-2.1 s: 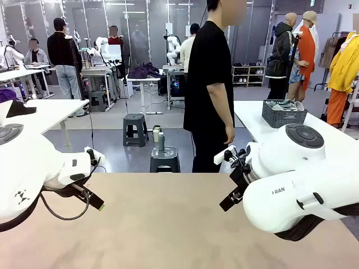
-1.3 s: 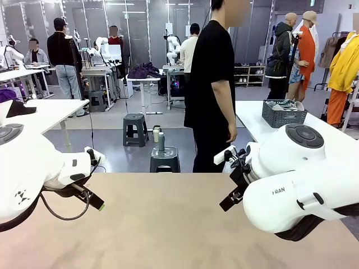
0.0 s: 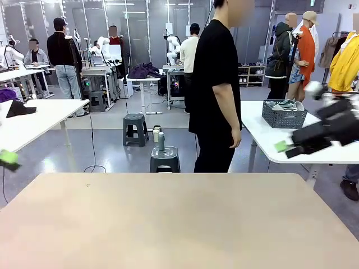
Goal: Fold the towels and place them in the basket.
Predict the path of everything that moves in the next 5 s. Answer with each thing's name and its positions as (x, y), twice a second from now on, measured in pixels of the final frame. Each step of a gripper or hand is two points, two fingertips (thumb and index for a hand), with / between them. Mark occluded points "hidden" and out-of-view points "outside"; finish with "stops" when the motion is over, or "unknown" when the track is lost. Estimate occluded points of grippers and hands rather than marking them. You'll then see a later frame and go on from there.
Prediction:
light blue towel: (285, 108) (285, 108) (285, 108) (285, 108) (277, 106) (266, 97) (270, 79) (264, 96) (262, 103) stops
dark gray plastic basket: (284, 114) (284, 114) (284, 114) (284, 114) (275, 113) (266, 102) (278, 82) (279, 76) (282, 66) (277, 79) (258, 118)
green towel: (284, 110) (284, 110) (284, 110) (284, 110) (284, 110) hidden (271, 80) (270, 83) (262, 96) (254, 104) hidden
beige towel: (287, 106) (287, 106) (287, 106) (287, 106) (279, 105) (268, 99) (267, 88) (261, 108) stops
hand on the left: (238, 143)/(231, 148) (237, 142)/(229, 146) (241, 130)/(236, 134) (260, 118)/(258, 122) (281, 109)/(281, 114) (276, 97)/(276, 103) (281, 77)/(282, 82) (283, 74)/(285, 78) (284, 64)/(288, 68) (275, 73)/(277, 77) (237, 118)/(234, 124)
hand on the right: outside outside outside (256, 99)/(261, 100) (271, 98)/(277, 99) outside (261, 72)/(265, 74) (262, 70)/(267, 72) (264, 64)/(268, 65) (264, 73)/(269, 72) (260, 105)/(267, 105)
robot's left gripper: (26, 163)/(29, 169) outside outside stops
robot's right gripper: (281, 156)/(270, 149) (348, 172)/(355, 155) outside outside stops

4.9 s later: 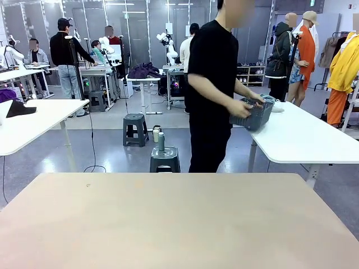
light blue towel: (261, 104) (261, 104) (261, 104) (261, 104) (261, 104) (261, 104) (261, 104) (261, 103) (259, 101) (259, 93) (258, 83)
dark gray plastic basket: (252, 114) (283, 128) (308, 132) (318, 134) (329, 135) (333, 136) stops
hand on the left: (251, 106)/(250, 114) (206, 145)/(202, 149) (207, 152)/(204, 156) (221, 154)/(216, 157) (234, 155)/(227, 159) (239, 165)/(232, 168) (238, 162)/(231, 165) (236, 153)/(228, 157) (232, 145)/(225, 148) (245, 123)/(240, 126) (261, 98)/(259, 102)
hand on the right: (259, 101)/(264, 102) (273, 113)/(282, 112) (283, 118)/(293, 116) (275, 120)/(284, 119) (267, 123)/(275, 122) (254, 120)/(261, 119) (250, 108)/(256, 107) (254, 98)/(259, 98) (261, 91)/(266, 90) (263, 80)/(267, 80) (263, 69)/(267, 69)

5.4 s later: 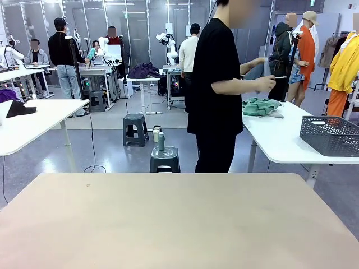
light blue towel: (257, 75) (252, 111) (269, 103) (273, 91) (232, 103) (182, 122) (166, 132) (157, 159) (168, 221) stops
hand on the left: (274, 77)/(275, 82) (269, 90)/(269, 95) (284, 74)/(284, 80) (274, 63)/(277, 69) (213, 76)/(214, 81) (148, 90)/(149, 94) (124, 102)/(125, 107) (109, 94)/(111, 99) (130, 181)/(131, 187) (137, 167)/(139, 173) (128, 170)/(127, 177)
hand on the right: (263, 61)/(267, 60) (244, 83)/(248, 85) (266, 72)/(271, 72) (268, 59)/(273, 58) (258, 75)/(256, 70) (216, 92)/(212, 92) (205, 112)/(201, 113) (216, 110)/(211, 110) (208, 182)/(209, 190) (206, 172)/(209, 179) (209, 158)/(211, 164)

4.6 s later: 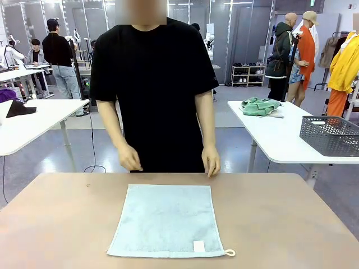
green towel: (260, 107) (260, 107) (260, 107) (260, 107) (260, 107) (260, 107) (260, 107) (261, 102) (263, 90) (267, 92) (263, 96)
hand on the left: (139, 164)/(141, 170) (125, 172)/(123, 179) (150, 172)/(147, 179) (180, 168)/(176, 175) (229, 143)/(224, 148) (242, 129)/(239, 134) (254, 115)/(254, 120) (265, 92)/(267, 96) (274, 54)/(275, 60) (278, 51)/(279, 57) (277, 60)/(278, 65)
hand on the right: (206, 170)/(209, 177) (210, 155)/(212, 161) (209, 145)/(211, 150) (217, 132)/(219, 137) (223, 122)/(222, 127) outside outside outside (250, 103)/(254, 105) (256, 93)/(260, 96) (258, 83)/(262, 85)
robot's left gripper: outside outside outside (28, 193)/(33, 165) (40, 209)/(48, 181) (41, 209)/(48, 181) (63, 237)/(76, 206) (85, 256)/(99, 227) (105, 253)/(114, 225) (112, 255)/(119, 229) (111, 260)/(119, 234)
robot's right gripper: outside outside (332, 164)/(333, 166) (286, 178)/(283, 199) (268, 182)/(263, 204) (268, 182)/(262, 204) (241, 200)/(243, 228) (226, 214)/(232, 243) (220, 217)/(227, 244) (214, 223)/(221, 249) (214, 229)/(220, 254)

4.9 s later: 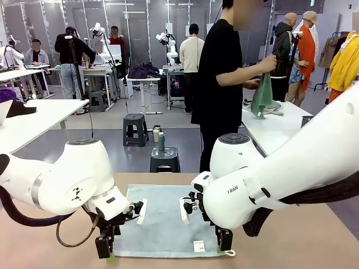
light blue towel: (168, 221) (168, 221) (168, 221) (168, 222) (167, 223) (167, 221) (167, 218) (167, 216) (168, 212) (168, 207) (168, 204)
green towel: (263, 94) (265, 101) (289, 100) (264, 121) (261, 121) (261, 122) hidden hidden hidden (273, 131) (282, 139)
hand on the left: (274, 57)/(275, 62) (287, 71)/(288, 76) (298, 74)/(299, 79) (268, 111)/(265, 117) (281, 116)/(281, 121) (278, 121)/(282, 125) (271, 115)/(275, 120) (264, 109)/(268, 114) outside (278, 133)/(275, 138) (286, 141)/(284, 147)
hand on the right: (257, 82)/(260, 84) (263, 86)/(267, 87) (275, 73)/(279, 74) outside outside outside outside (257, 103)/(262, 105) outside outside outside
robot's left gripper: (112, 260)/(119, 234) (112, 263)/(119, 237) (114, 267)/(120, 243) (117, 256)/(120, 245) (118, 250)/(118, 249) (114, 246)/(114, 245) (114, 244)/(114, 243) (119, 230)/(120, 229) (128, 204)/(128, 204) (130, 197)/(130, 197) (131, 191)/(131, 190)
robot's right gripper: (214, 227)/(220, 253) (213, 236)/(219, 263) (213, 240)/(218, 266) (214, 245)/(217, 259) (214, 249)/(214, 252) (215, 240)/(215, 241) (216, 239)/(216, 240) (214, 228)/(214, 229) (210, 207)/(210, 207) (206, 193)/(206, 193) (205, 187)/(205, 187)

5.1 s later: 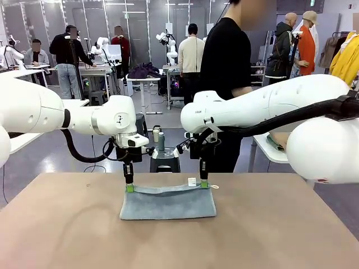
blue-gray towel: hidden hidden hidden hidden hidden hidden hidden (269, 77) (264, 98) (258, 110) hidden
hand on the left: (288, 142)/(287, 149) (262, 139)/(260, 143) (234, 139)/(228, 143) (245, 139)/(238, 143) (243, 148)/(236, 152) (240, 150)/(232, 154) (238, 143)/(232, 147) (255, 96)/(255, 101) (261, 88)/(264, 92) (269, 89)/(270, 94) (271, 95)/(273, 100)
hand on the right: outside outside outside outside outside outside (267, 87)/(271, 90) (266, 62)/(270, 58) (252, 83)/(256, 83) outside (255, 85)/(260, 85)
robot's left gripper: (130, 190)/(130, 190) (130, 189)/(130, 188) (132, 186)/(131, 179) (130, 185)/(129, 176) (131, 186)/(130, 176) (121, 181)/(114, 172) (82, 192)/(68, 182) (65, 205)/(53, 193) stops
robot's right gripper: (205, 187)/(205, 187) (204, 183)/(204, 186) (203, 174)/(202, 180) (205, 170)/(201, 180) (204, 170)/(201, 180) (212, 166)/(201, 176) (220, 174)/(199, 179) (224, 178)/(202, 183) (223, 183)/(201, 186) (221, 194)/(199, 196) (219, 198)/(198, 199)

